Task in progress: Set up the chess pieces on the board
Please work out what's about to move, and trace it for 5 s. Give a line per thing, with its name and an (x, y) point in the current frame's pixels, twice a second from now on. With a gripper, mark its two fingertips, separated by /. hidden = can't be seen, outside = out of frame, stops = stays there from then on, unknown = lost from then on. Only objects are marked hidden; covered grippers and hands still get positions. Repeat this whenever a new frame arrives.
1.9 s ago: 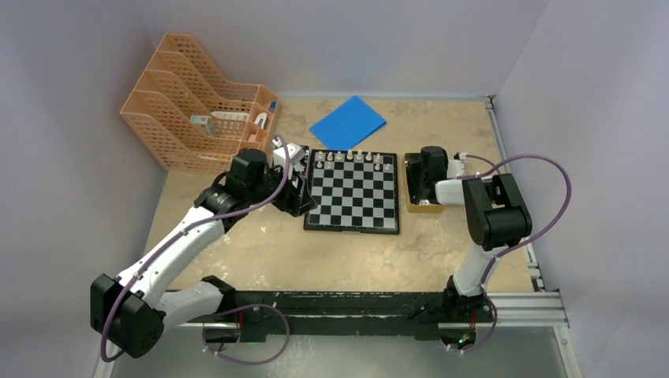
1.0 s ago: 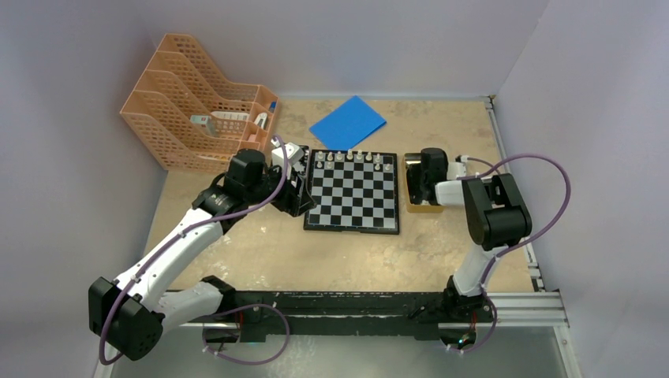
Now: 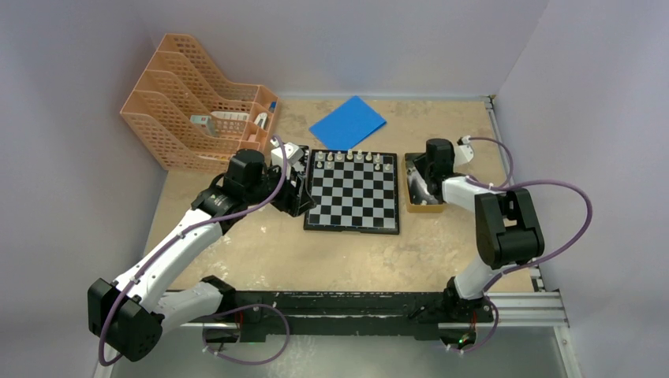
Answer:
white chess piece: hidden hidden hidden hidden hidden hidden hidden (386, 148) (365, 160) (355, 167) (354, 168)
robot's left gripper: (300, 192)/(315, 203) (300, 192)/(315, 203) (300, 192)/(315, 203) (299, 192)/(315, 203) (300, 192)/(315, 203) (298, 191)/(314, 202) (302, 183)/(317, 190) (312, 143)/(322, 146) (338, 149)/(345, 152) (348, 155)/(354, 158) (355, 161)/(358, 163)
robot's right gripper: (418, 157)/(422, 163) (411, 163)/(414, 169) (411, 165)/(413, 169) (412, 165)/(414, 168) (415, 168)/(418, 171) (419, 171)/(422, 173) (423, 152)/(426, 154) (385, 148)/(389, 147) (360, 165)/(363, 163) (352, 168)/(355, 165) (350, 169)/(353, 166)

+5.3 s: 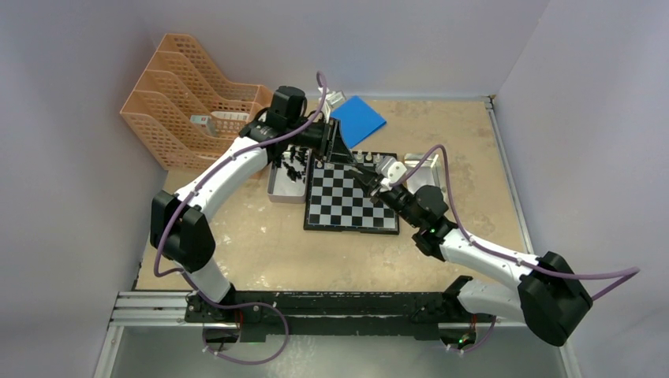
white chess piece: (354, 167) (356, 166) (358, 148) hidden hidden hidden hidden hidden hidden hidden hidden
robot's left gripper: (355, 161)/(357, 162) (355, 162)/(356, 163) (355, 140)/(358, 141) (374, 130)/(377, 131) (387, 137)/(389, 139) (398, 144)/(400, 146) (394, 150)/(396, 152) (394, 151)/(396, 153) (391, 155)/(393, 157) stops
robot's right gripper: (350, 168)/(353, 165) (349, 168)/(353, 164) (358, 177)/(381, 164) (385, 168)/(415, 162) (405, 165)/(435, 163) (412, 166)/(442, 164) stops

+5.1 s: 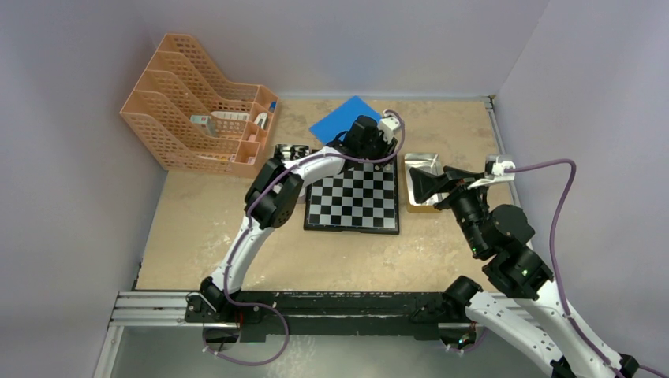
robot's left gripper: (389, 154)/(395, 159) (394, 137)/(401, 143) (327, 122)/(347, 128) (297, 173)/(318, 185) (295, 185)/(315, 199) (294, 184)/(314, 199) (294, 184)/(314, 199) (294, 184)/(314, 199) (294, 184)/(314, 199) (292, 186)/(313, 200) (287, 180)/(310, 199)
robot's right gripper: (412, 167)/(442, 165) (402, 169)/(432, 168) (373, 171)/(404, 172) (387, 147)/(394, 148) (376, 147)/(382, 148) (375, 148)/(381, 149) (375, 154)/(379, 154) (378, 154)/(379, 155) (378, 154)/(380, 154) (379, 146)/(385, 147) (413, 153)/(420, 155)

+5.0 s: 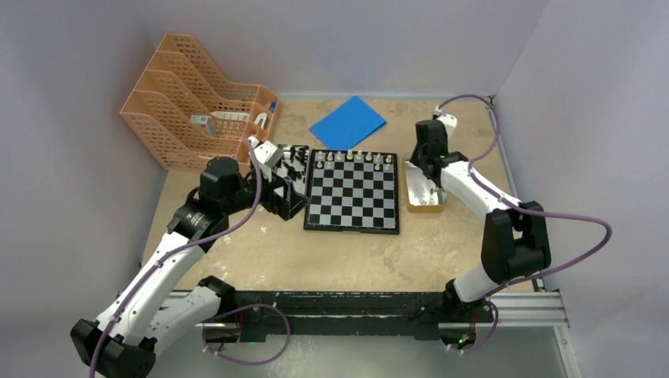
white chess pawn: (433, 200) (433, 200) hidden hidden hidden hidden hidden (364, 162) (346, 175) (339, 178) (336, 179)
robot's left gripper: (288, 181)/(310, 199) (290, 186)/(311, 204) (288, 186)/(310, 204) (288, 186)/(310, 204) (289, 187)/(309, 204) (291, 189)/(310, 204) (306, 195)/(320, 203) (320, 188)/(328, 190) (328, 172)/(333, 174) (333, 173)/(335, 174) (335, 174)/(336, 175)
robot's right gripper: (418, 155)/(424, 158) (432, 176)/(437, 181) (434, 185)/(439, 191) (432, 183)/(436, 189) (430, 183)/(432, 186) (431, 168)/(433, 170) (412, 159)/(415, 159) (359, 166)/(362, 164) (345, 175)/(347, 172) (337, 180)/(339, 177) (334, 181)/(336, 178)

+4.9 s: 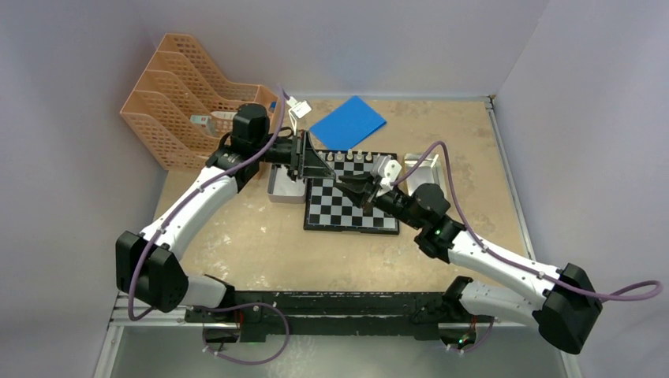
white chess pawn: (337, 179) (336, 179) (335, 179) (334, 179) (337, 163) hidden hidden hidden hidden hidden hidden
robot's left gripper: (335, 174)/(336, 175) (335, 174)/(336, 175) (335, 175)/(336, 176) (336, 176)/(336, 177) (336, 162)/(338, 163) (344, 149)/(346, 150) (346, 151)/(348, 152) (343, 158)/(345, 159) (340, 161)/(342, 162) stops
robot's right gripper: (334, 182)/(337, 178) (332, 182)/(334, 179) (332, 182)/(334, 179) (331, 181)/(333, 178) (339, 207)/(360, 184) (369, 184)/(398, 177) (383, 178)/(413, 177) (389, 176)/(420, 177) stops

